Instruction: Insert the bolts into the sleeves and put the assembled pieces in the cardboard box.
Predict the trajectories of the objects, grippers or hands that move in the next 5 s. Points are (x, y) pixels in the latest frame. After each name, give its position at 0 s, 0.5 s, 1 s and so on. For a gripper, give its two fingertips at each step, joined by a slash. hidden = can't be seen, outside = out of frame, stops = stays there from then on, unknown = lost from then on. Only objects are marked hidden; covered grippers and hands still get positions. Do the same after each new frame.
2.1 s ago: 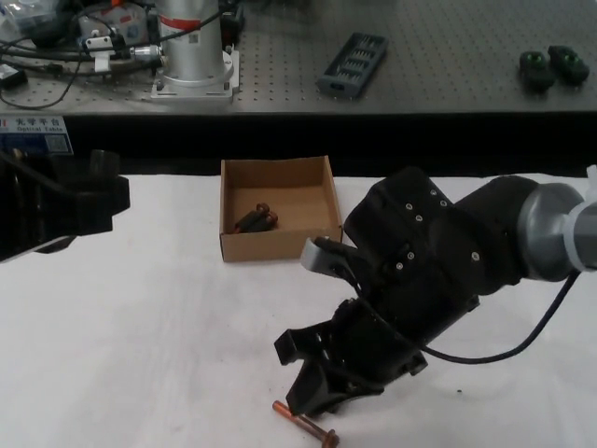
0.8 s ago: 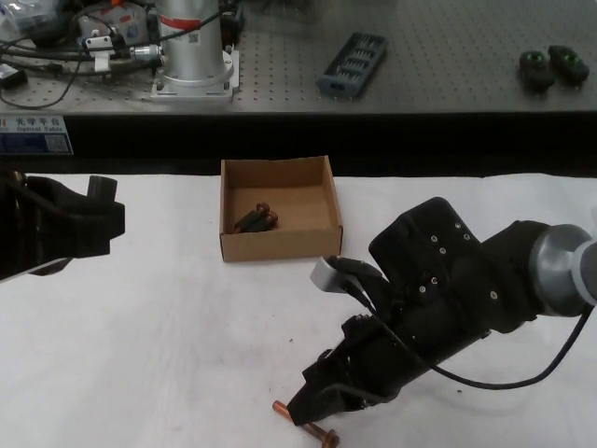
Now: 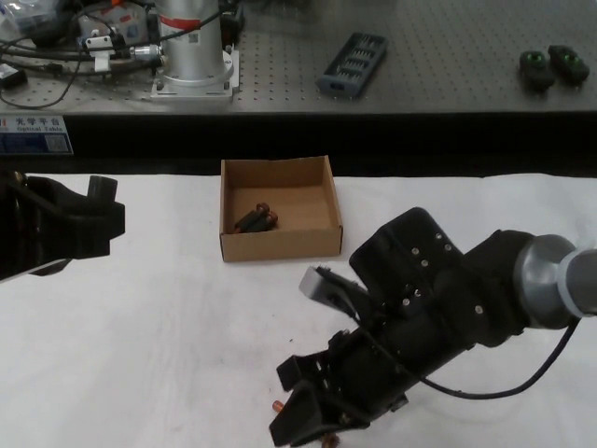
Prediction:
copper flange bolt: (307, 425) (309, 419) (312, 416) (320, 415) (336, 403) (349, 422) (345, 427) stops
black sleeve: (101, 194) (101, 194) (101, 194) (101, 194) (101, 194) (103, 194) (103, 194) (87, 191) (72, 188) (40, 170) (31, 194)
robot's left gripper: (91, 213)/(109, 214) (91, 213)/(109, 214) (91, 213)/(109, 214) (91, 213)/(109, 214) (91, 213)/(109, 214) (92, 213)/(110, 214) (92, 213)/(110, 214) (79, 210)/(98, 211) (60, 206)/(80, 207) (14, 178)/(37, 181) (12, 194)/(35, 196)
robot's right gripper: (279, 428)/(291, 430) outside (319, 421)/(332, 420) (335, 415)/(347, 414) (349, 404)/(361, 403) (360, 421)/(372, 420) (375, 420)/(387, 419) (353, 395)/(366, 396) (334, 406)/(360, 414) (342, 371)/(368, 384) (349, 394)/(380, 408)

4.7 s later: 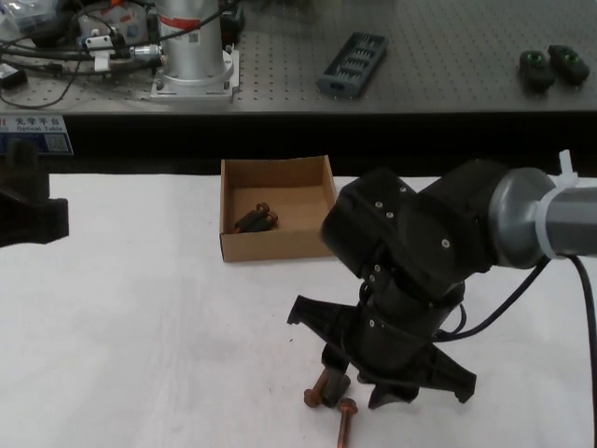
copper flange bolt: (345, 427) (345, 427) (345, 427) (345, 427) (348, 426) (348, 423) (342, 396) (362, 298) (394, 239) (403, 257) (405, 275)
black sleeve: (22, 159) (36, 217) (57, 287) (58, 283) (58, 283) (62, 281) (79, 281) (152, 302) (295, 341) (345, 366) (376, 382)
copper flange bolt: (323, 379) (323, 379) (323, 379) (323, 379) (323, 379) (321, 378) (315, 375) (311, 372) stops
black sleeve: (335, 389) (335, 389) hidden hidden hidden hidden hidden (320, 380) stops
robot's left gripper: (9, 178)/(32, 181) (32, 261)/(54, 263) (46, 298)/(67, 299) (46, 297)/(67, 299) (46, 297)/(67, 299) (46, 297)/(67, 299) (75, 301)/(93, 303) (157, 317)/(172, 322) (312, 352)/(326, 359) (359, 350)/(371, 358) (371, 401)/(383, 411)
robot's right gripper: (339, 385)/(373, 402) (345, 398)/(375, 410) (335, 411)/(364, 422) (336, 420)/(365, 431) (342, 421)/(362, 429) (353, 428)/(359, 430) (327, 361)/(333, 361) (357, 276)/(363, 275) (411, 212)/(415, 212) (420, 243)/(422, 245) (410, 263)/(413, 264)

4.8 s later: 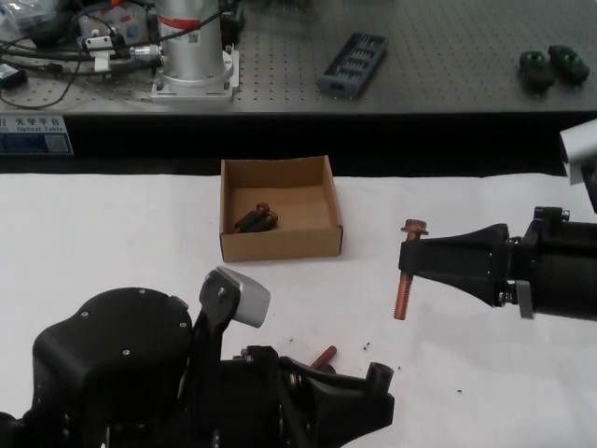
copper flange bolt: (408, 268) (401, 287) (395, 302) (389, 311) (381, 318) (365, 310) (329, 268) (281, 191) (266, 169) (271, 189) (262, 199)
black sleeve: (376, 382) (376, 383) (377, 383) (378, 379) (377, 369) (364, 337) (326, 266) (280, 179) (266, 160) (271, 182) (263, 194)
robot's left gripper: (372, 398)/(383, 408) (369, 396)/(380, 405) (372, 403)/(383, 412) (376, 395)/(387, 403) (375, 385)/(386, 392) (372, 360)/(384, 363) (338, 279)/(351, 279) (274, 196)/(288, 197) (260, 149)/(272, 150) (270, 194)/(280, 196) (249, 182)/(277, 188)
robot's right gripper: (412, 253)/(414, 254) (408, 274)/(410, 275) (384, 294)/(386, 294) (385, 299)/(387, 299) (385, 306)/(388, 306) (384, 309)/(386, 309) (391, 298)/(400, 296) (446, 318)/(453, 320) (446, 319)/(454, 320) (446, 319)/(453, 321) (446, 324)/(452, 327)

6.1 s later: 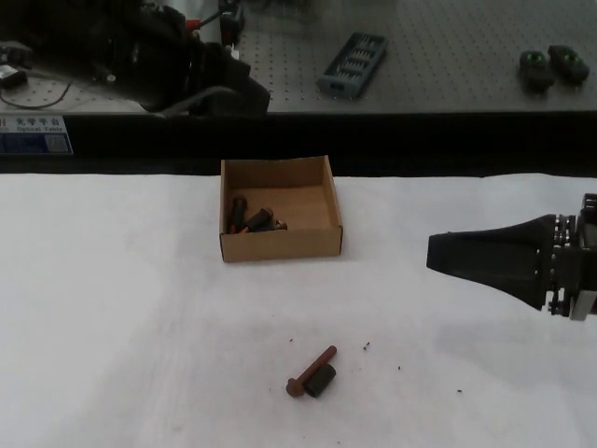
robot's left gripper: (245, 103)/(262, 104) (223, 75)/(243, 72) (155, 16)/(179, 11) (76, 57)/(103, 58) (92, 250)/(115, 251) (51, 238)/(78, 242) (45, 230)/(73, 236) (45, 230)/(73, 236) (28, 219)/(57, 224) stops
robot's right gripper: (441, 244)/(445, 245) (442, 275)/(445, 275) (437, 228)/(441, 228) (426, 237)/(429, 238) (339, 328)/(354, 328) (310, 309)/(331, 312) (316, 368)/(337, 370) (301, 359)/(332, 371) (280, 344)/(303, 354) (284, 361)/(285, 362) (280, 379)/(282, 380)

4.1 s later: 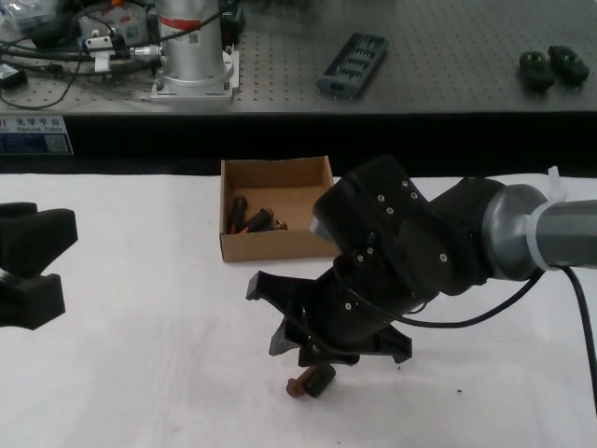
copper flange bolt: (311, 372) (311, 372) (311, 372) hidden hidden (326, 352) stops
black sleeve: (320, 380) (320, 380) (320, 380) (340, 378) (356, 375) (372, 373) (379, 371) stops
robot's left gripper: (28, 219)/(57, 224) (28, 219)/(57, 224) (28, 219)/(57, 224) (28, 219)/(57, 224) (28, 219)/(57, 224) (28, 219)/(57, 224) (13, 210)/(43, 216) (32, 253)/(59, 263) (190, 325)/(206, 345) (286, 352)/(304, 364) (325, 363)/(344, 366)
robot's right gripper: (279, 345)/(301, 355) (283, 362)/(285, 362) (280, 380)/(281, 380) (296, 388)/(297, 388) (346, 376)/(347, 376) (335, 365)/(337, 366) (302, 349)/(305, 351) (319, 358)/(322, 359) (378, 293)/(381, 293) (453, 329)/(462, 329) (492, 307)/(493, 307)

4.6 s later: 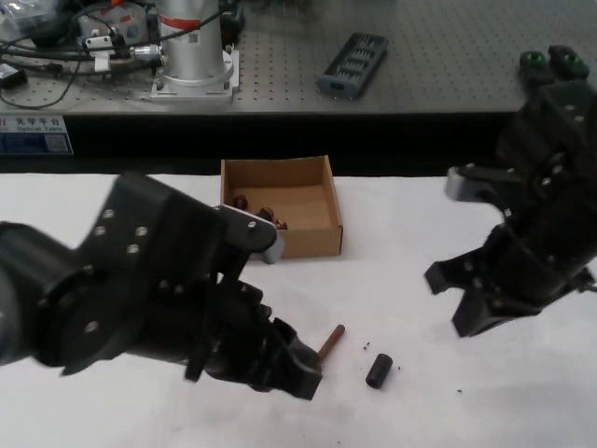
copper flange bolt: (324, 352) (324, 352) (324, 352) (324, 352) hidden hidden hidden (291, 298) stops
robot's left gripper: (291, 351)/(309, 362) (337, 361)/(355, 363) (343, 390)/(362, 388) (346, 357)/(360, 355) (334, 376)/(348, 375) (306, 365)/(321, 364) (286, 319)/(300, 318) (280, 275)/(295, 274) (206, 166)/(223, 164) (90, 171)/(109, 169) (78, 232)/(96, 232)
robot's right gripper: (469, 322)/(471, 322) (493, 307)/(493, 307) (531, 326)/(531, 326) (579, 273)/(580, 273) (586, 252)/(587, 252) (586, 252)/(587, 252) (589, 265)/(590, 265) (564, 235)/(564, 235) (452, 280)/(452, 280) (374, 262)/(380, 259) (353, 302)/(356, 296)

